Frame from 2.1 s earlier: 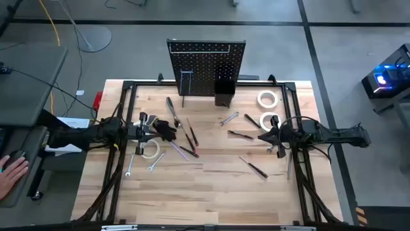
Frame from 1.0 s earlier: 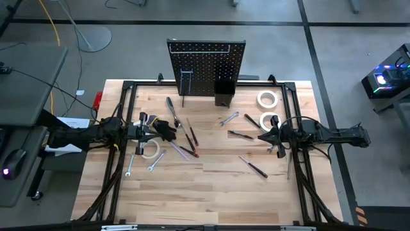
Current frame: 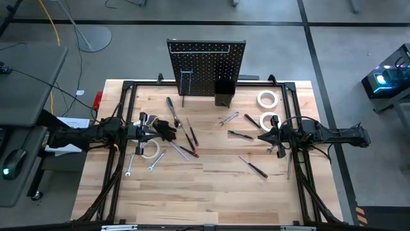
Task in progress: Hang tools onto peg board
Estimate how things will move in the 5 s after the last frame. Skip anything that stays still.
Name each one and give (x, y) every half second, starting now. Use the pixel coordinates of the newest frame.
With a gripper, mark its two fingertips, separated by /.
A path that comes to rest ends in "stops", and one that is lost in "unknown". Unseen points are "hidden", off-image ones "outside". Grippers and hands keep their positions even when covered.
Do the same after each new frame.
robot's left gripper: (161, 136)/(161, 136) (161, 135)/(161, 135) (154, 118)/(154, 118) (160, 96)/(160, 96) (177, 96)/(177, 96) (173, 112)/(173, 112) (169, 117)/(171, 119) (174, 121)/(178, 127) (176, 126)/(180, 131) stops
robot's right gripper: (257, 138)/(257, 138) (257, 138)/(257, 138) (257, 138)/(257, 138) (257, 136)/(257, 136) (305, 99)/(305, 99) (263, 104)/(263, 104) (251, 92)/(251, 92) (251, 105)/(252, 104) (253, 127)/(259, 120) (248, 122)/(253, 116) (249, 124)/(250, 122)

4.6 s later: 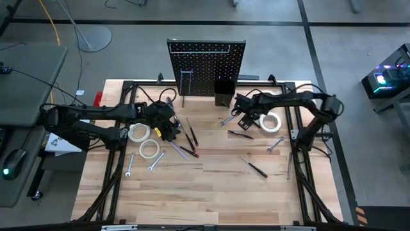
black screwdriver with red cap: (251, 120) (247, 117) (243, 113) (238, 100) (230, 86) (223, 89) stops
robot's left gripper: (176, 126)/(180, 132) (176, 127)/(179, 133) (176, 127)/(179, 134) (179, 125)/(182, 132) (180, 123)/(183, 130) (180, 123)/(183, 130) (179, 124)/(183, 130) (180, 128)/(183, 134) (181, 131)/(183, 137) (180, 131)/(183, 137) (195, 124)/(195, 130)
robot's right gripper: (247, 122)/(253, 116) (249, 125)/(250, 124) (251, 131)/(252, 130) (240, 72)/(241, 71) (229, 69)/(230, 68) (225, 73)/(233, 69) (235, 91)/(243, 85) (246, 146)/(251, 139) (260, 176)/(265, 170) (262, 177)/(266, 172) (272, 166)/(272, 166)

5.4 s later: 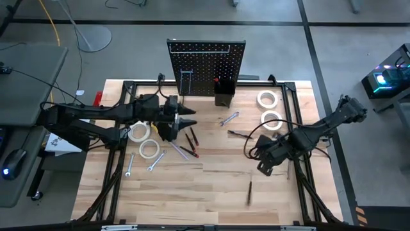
black screwdriver with red cap: (250, 189) (243, 190) hidden (247, 181) (249, 173) (252, 165) (259, 156) (263, 154) (264, 154) (258, 158) hidden
robot's left gripper: (196, 114)/(197, 123) (184, 134)/(184, 143) (184, 143)/(185, 151) (183, 147)/(184, 155) (178, 160)/(178, 169) (177, 142)/(177, 151) (179, 139)/(180, 147) (179, 140)/(180, 148) (178, 137)/(179, 146) (177, 124)/(179, 134) (179, 129)/(181, 138)
robot's right gripper: (261, 158)/(261, 158) (239, 209)/(241, 202) (231, 184)/(233, 176) (233, 178)/(235, 171) (234, 174)/(235, 173) (226, 151)/(226, 151) (248, 146)/(250, 145) (254, 146)/(263, 143) (260, 146)/(261, 146) (254, 142)/(254, 142) (258, 151)/(260, 148)

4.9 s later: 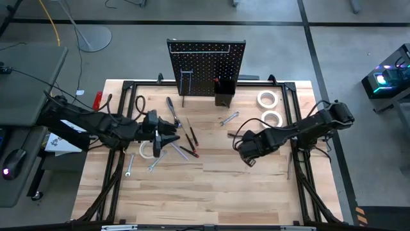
black screwdriver with red cap: hidden hidden (257, 157) (257, 159) hidden (245, 155) (229, 134) (228, 130) (213, 128) (207, 128) (206, 127)
robot's left gripper: (178, 127)/(180, 137) (181, 127)/(183, 135) (182, 123)/(184, 132) (181, 121)/(183, 131) (180, 117)/(182, 127) (190, 121)/(189, 128) (205, 119)/(204, 125) (209, 122)/(208, 129) (208, 121)/(206, 129) (207, 114)/(205, 123) (208, 115)/(206, 123)
robot's right gripper: (255, 150)/(256, 149) (260, 145)/(270, 146) (257, 149)/(266, 154) (261, 155)/(262, 155) (252, 152)/(252, 152) (244, 146)/(244, 146) (228, 135)/(228, 135) (227, 132)/(227, 132) (205, 128)/(205, 127) stops

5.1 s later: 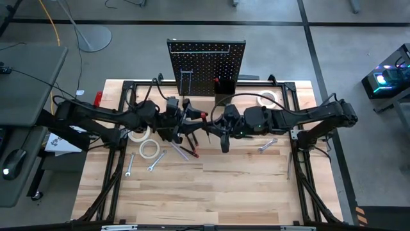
black screwdriver with red cap: (206, 127) (206, 127) (203, 122) (201, 112) (205, 100) (207, 99) (213, 99) (222, 97) (229, 93) (231, 78) (227, 77)
robot's left gripper: (208, 114)/(206, 122) (213, 117)/(212, 120) (210, 115)/(210, 117) (208, 107)/(208, 109) (209, 87)/(209, 89) (212, 91)/(213, 93) (214, 97)/(214, 98) (212, 95)/(213, 100) (201, 112)/(202, 116) (189, 110)/(188, 112) (184, 105)/(184, 107)
robot's right gripper: (203, 127)/(203, 127) (203, 127)/(203, 126) (207, 127)/(209, 120) (218, 115)/(223, 107) (215, 112)/(222, 104) (208, 106)/(215, 98) (203, 107)/(206, 102) (214, 107)/(214, 106) (228, 97)/(228, 96) (230, 75)/(230, 74) (227, 72)/(228, 71)

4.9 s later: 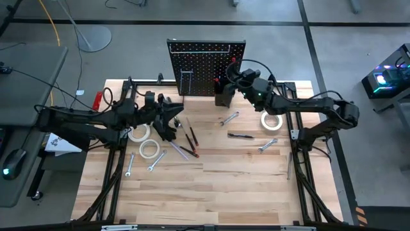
black screwdriver with red cap: (229, 74) (221, 89) stops
black screwdriver with red cap: (193, 132) (193, 132) (193, 132) (193, 132) (193, 132) hidden (198, 129) (201, 127) (204, 124) (206, 121) (208, 120)
robot's left gripper: (184, 105)/(184, 107) (184, 105)/(184, 108) (186, 112)/(187, 116) (194, 136)/(193, 146) (193, 138)/(189, 147) (193, 139)/(190, 144) (188, 143)/(188, 143) (198, 140)/(198, 140) (198, 137)/(198, 137) (197, 135)/(196, 137) (199, 141)/(195, 150)
robot's right gripper: (229, 70)/(229, 70) (223, 76)/(229, 73) (228, 96)/(234, 91) (232, 128)/(236, 123) (233, 136)/(237, 131) (233, 136)/(237, 131) (233, 138)/(237, 133) (234, 134)/(238, 129) (239, 127)/(243, 122) stops

